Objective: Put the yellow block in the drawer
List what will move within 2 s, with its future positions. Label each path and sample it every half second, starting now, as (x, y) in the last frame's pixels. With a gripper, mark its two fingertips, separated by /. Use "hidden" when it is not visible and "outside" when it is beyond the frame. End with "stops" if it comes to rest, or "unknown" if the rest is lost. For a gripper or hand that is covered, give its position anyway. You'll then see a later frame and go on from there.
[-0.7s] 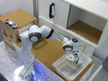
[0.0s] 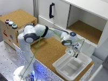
yellow block: hidden hidden (60, 38) (48, 33) (38, 30)
gripper: (76, 52)/(74, 51) (72, 43)/(69, 42) (62, 36)/(59, 36) (50, 30)/(47, 31) (39, 27)/(37, 28)

